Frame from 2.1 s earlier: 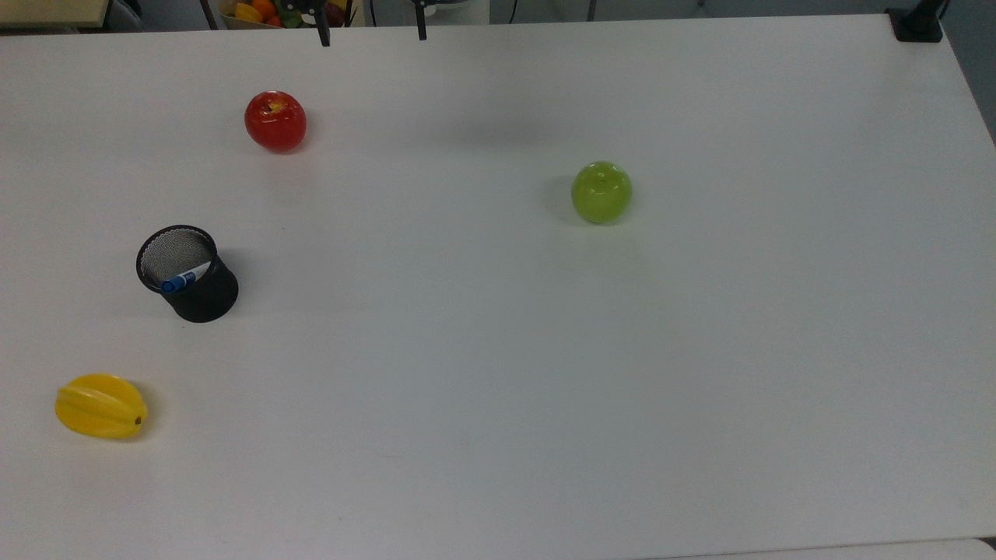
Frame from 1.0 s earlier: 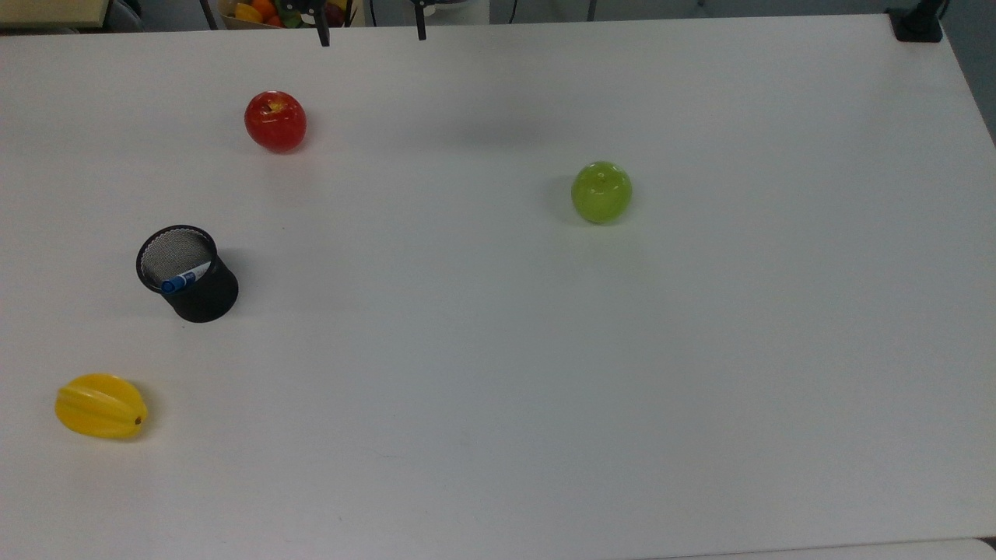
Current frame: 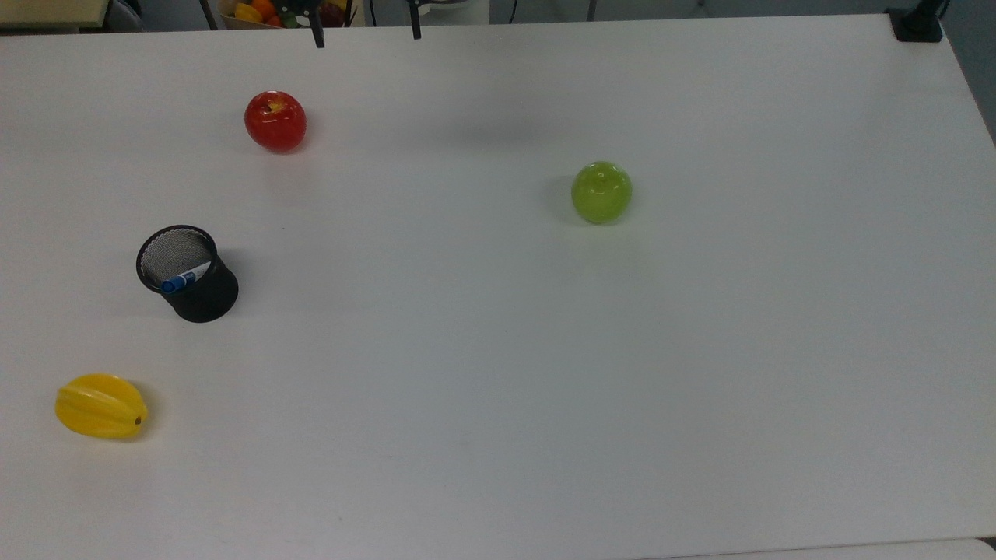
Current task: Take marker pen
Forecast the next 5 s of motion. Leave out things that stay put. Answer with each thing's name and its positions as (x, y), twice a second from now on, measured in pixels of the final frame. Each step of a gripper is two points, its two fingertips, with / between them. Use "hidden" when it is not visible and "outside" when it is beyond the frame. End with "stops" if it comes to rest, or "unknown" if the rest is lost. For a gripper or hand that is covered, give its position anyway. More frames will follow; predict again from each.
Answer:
blue and white marker pen: (191, 275) (191, 275) (191, 275) (191, 275) (191, 275) (191, 275) (191, 275) (191, 275) (191, 276) (187, 276) (172, 234)
gripper: (324, 46)/(411, 38) (289, 49)/(375, 41) (221, 76)/(309, 75) (163, 130)/(252, 138) (125, 165)/(212, 178) (116, 203)/(197, 220) (131, 246)/(193, 260) (136, 270)/(190, 283) (147, 292)/(192, 303) (162, 299)/(177, 303) (113, 265)/(129, 270)

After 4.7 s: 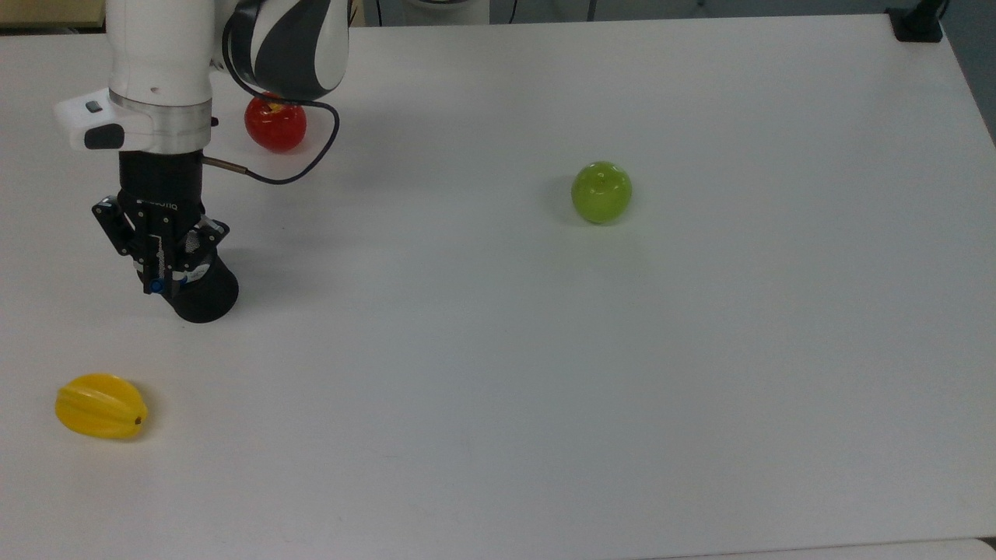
blue and white marker pen: (184, 275) (164, 202) (212, 148) (356, 150) (449, 175) (486, 207) (488, 219) (488, 227) stops
gripper: (153, 297)/(168, 300) (74, 217)/(91, 222) (167, 162)/(183, 164) (338, 179)/(354, 179) (442, 219)/(457, 218) (483, 257)/(496, 256) (477, 263)/(525, 258) (463, 238)/(534, 232) (405, 94)/(483, 98) outside (331, 17)/(416, 14)

